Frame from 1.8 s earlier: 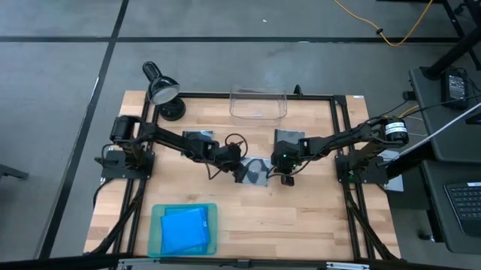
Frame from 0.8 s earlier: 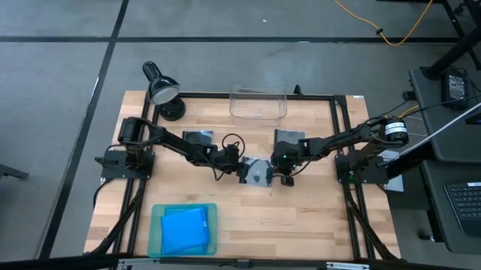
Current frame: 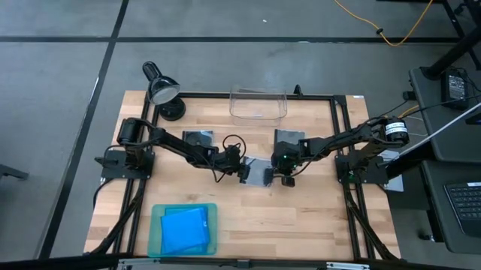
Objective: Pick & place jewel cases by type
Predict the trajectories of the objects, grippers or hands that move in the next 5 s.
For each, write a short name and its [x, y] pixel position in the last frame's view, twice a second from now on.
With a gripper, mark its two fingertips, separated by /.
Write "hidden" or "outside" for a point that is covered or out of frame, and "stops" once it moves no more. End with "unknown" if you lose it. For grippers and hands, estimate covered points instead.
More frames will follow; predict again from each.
black jewel case: [259, 172] [263, 160] [264, 158] [266, 156] [260, 148] [254, 138] [250, 131] [247, 149] [236, 160] [226, 157] [230, 155]
robot's left gripper: [244, 169]/[250, 172] [256, 160]/[261, 164] [255, 162]/[261, 166] [256, 158]/[258, 159] [252, 160]/[253, 160] [238, 140]/[238, 141] [226, 139]/[226, 140] [221, 155]/[221, 156] [206, 163]/[206, 165] [198, 158]/[199, 159] [200, 153]/[201, 154]
robot's right gripper: [275, 174]/[275, 174] [273, 173]/[273, 173] [273, 174]/[273, 173] [273, 174]/[273, 174] [275, 177]/[275, 177] [273, 180]/[273, 180] [263, 179]/[263, 179] [248, 174]/[248, 174] [251, 166]/[251, 166] [250, 154]/[250, 154] [250, 153]/[250, 153]

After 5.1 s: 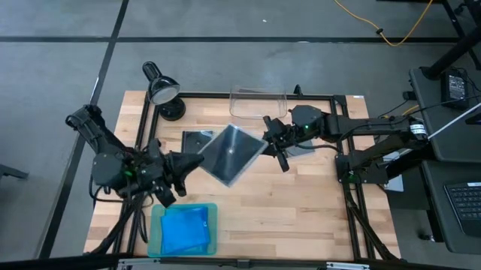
black jewel case: [232, 154] [238, 163] [234, 140] [232, 138] [230, 136] [231, 113] [248, 94] [259, 92] [261, 98] [263, 104] [262, 109]
robot's left gripper: [203, 158]/[204, 158] [210, 165]/[210, 166] [205, 152]/[205, 154] [208, 164]/[208, 165] [208, 152]/[209, 153] [215, 124]/[216, 125] [235, 105]/[236, 105] [250, 100]/[251, 100] [259, 106]/[260, 106] [256, 113]/[257, 113] [253, 114]/[256, 115]
robot's right gripper: [250, 152]/[250, 152] [251, 152]/[251, 152] [251, 153]/[251, 152] [253, 155]/[253, 155] [256, 157]/[256, 157] [262, 153]/[262, 153] [276, 137]/[276, 137] [285, 135]/[285, 135] [289, 135]/[289, 135] stops

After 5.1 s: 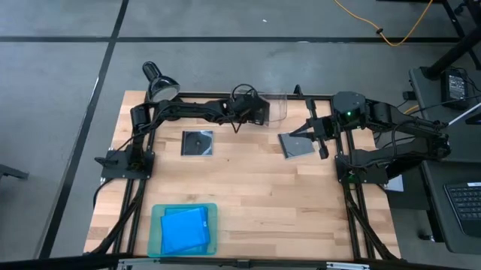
black jewel case: [296, 144] [296, 144] [296, 144] [296, 144] [296, 144] [285, 159] [281, 164] [278, 166] [276, 167] [264, 188] [263, 189]
robot's left gripper: [252, 115]/[255, 116] [243, 115]/[249, 117] [238, 112]/[244, 114] [244, 137]/[244, 137] [231, 145]/[231, 145] [219, 149]/[219, 149] [209, 165]/[209, 165] [209, 171]/[209, 171] [210, 170]/[211, 170] stops
robot's right gripper: [290, 136]/[290, 136] [292, 137]/[291, 137] [290, 138]/[290, 138] [293, 137]/[293, 137] [297, 143]/[297, 143] [287, 161]/[287, 161] [281, 185]/[281, 185] [279, 169]/[279, 169] [283, 172]/[283, 172] [272, 195]/[273, 195] [277, 186]/[277, 186]

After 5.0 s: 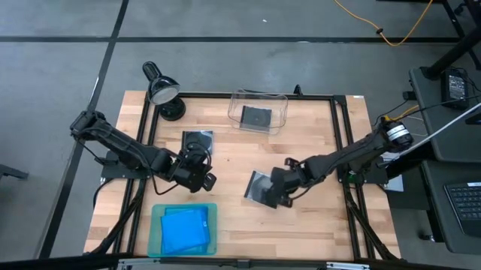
black jewel case: [263, 189] [263, 189] [263, 189] [256, 188] [252, 185] [252, 184] [254, 183] [256, 179] [258, 181] [255, 181] [254, 181]
robot's left gripper: [211, 167]/[211, 167] [223, 174]/[227, 177] [233, 174]/[238, 178] [240, 177]/[244, 180] [231, 181]/[237, 184] [238, 184]/[243, 186] [240, 180]/[246, 182] [247, 170]/[251, 172] [250, 175]/[254, 179] [243, 174]/[248, 177] [245, 175]/[247, 176]
robot's right gripper: [277, 186]/[277, 186] [293, 197]/[293, 197] [291, 196]/[291, 196] [278, 189]/[278, 189] [271, 182]/[271, 182] stops

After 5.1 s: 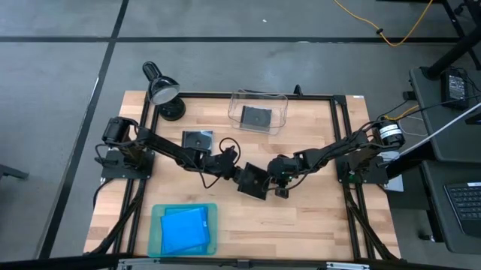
black jewel case: [254, 181] [250, 173] [247, 149] [237, 146] [228, 142] [219, 135] [223, 147] [231, 157] [232, 149] [230, 158] [231, 154]
robot's left gripper: [245, 175]/[246, 175] [241, 168]/[242, 169] [235, 148]/[236, 149] [222, 142]/[223, 144] [209, 140]/[210, 142] [199, 141]/[200, 142] [207, 159]/[208, 160] [214, 168]/[214, 169] [207, 151]/[208, 153] [214, 160]/[215, 161] [216, 153]/[216, 153]
robot's right gripper: [272, 181]/[272, 181] [276, 176]/[276, 176] [273, 172]/[273, 171] [278, 152]/[278, 152] [302, 131]/[302, 131] stops

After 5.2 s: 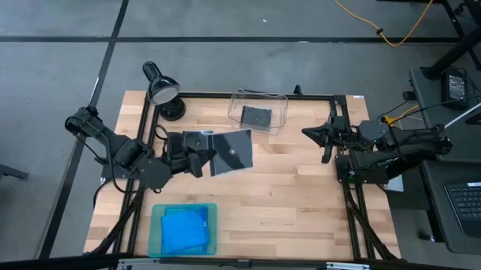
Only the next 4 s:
black jewel case: [231, 152] [238, 132] [245, 111] [253, 98] [262, 95] [263, 95] [263, 101] [261, 106] [259, 111]
robot's left gripper: [215, 150]/[216, 151] [220, 132]/[220, 132] [234, 107]/[235, 107] [237, 92]/[238, 92] [251, 90]/[252, 90] [251, 89]/[251, 89] [253, 96]/[254, 96] [253, 101]/[254, 101] [251, 106]/[252, 106]
robot's right gripper: [302, 131]/[302, 130] [301, 135]/[301, 135] [302, 140]/[302, 140] [303, 141]/[303, 141] [306, 134]/[306, 133] stops

